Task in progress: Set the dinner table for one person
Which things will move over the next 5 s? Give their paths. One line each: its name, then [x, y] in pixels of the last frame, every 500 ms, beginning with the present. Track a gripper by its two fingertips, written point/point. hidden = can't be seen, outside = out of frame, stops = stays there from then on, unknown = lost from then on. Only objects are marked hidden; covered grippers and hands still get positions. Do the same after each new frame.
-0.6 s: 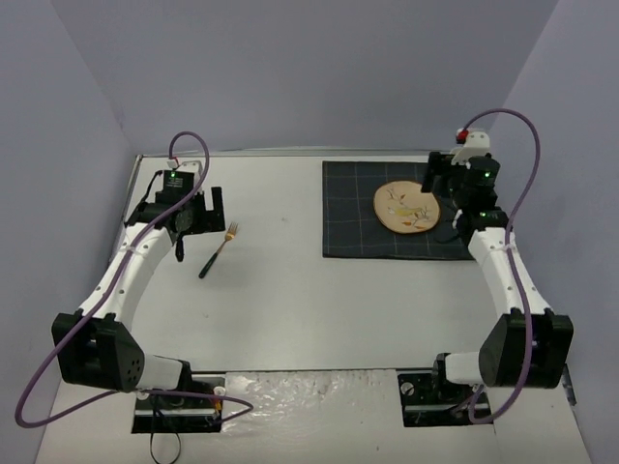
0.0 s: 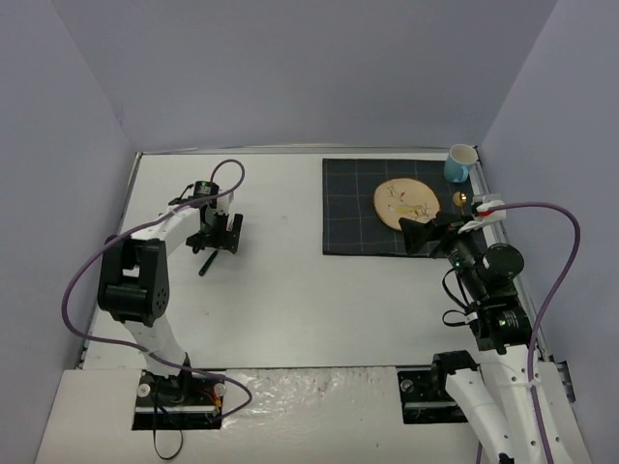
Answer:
gold fork with green handle: [219, 249] [223, 249] [248, 245] [323, 215] [342, 211] [342, 214] stops
robot's left gripper: [208, 249]/[235, 252] [213, 255]/[224, 256] [243, 258]/[244, 258] [332, 206]/[333, 206] [344, 220]/[345, 220] [346, 218]/[347, 218] [346, 224]/[347, 224] [346, 224]/[347, 224] [337, 224]/[349, 222] [291, 192]/[326, 193] [187, 226]/[227, 225]
robot's right gripper: [401, 220]/[433, 214] [398, 234]/[429, 226] [398, 237]/[430, 228] [399, 239]/[430, 232] [400, 246]/[431, 240] [401, 248]/[433, 243] [401, 249]/[432, 244] [401, 249]/[432, 245] [403, 250]/[435, 245] [432, 237]/[472, 235] [460, 250]/[505, 255]

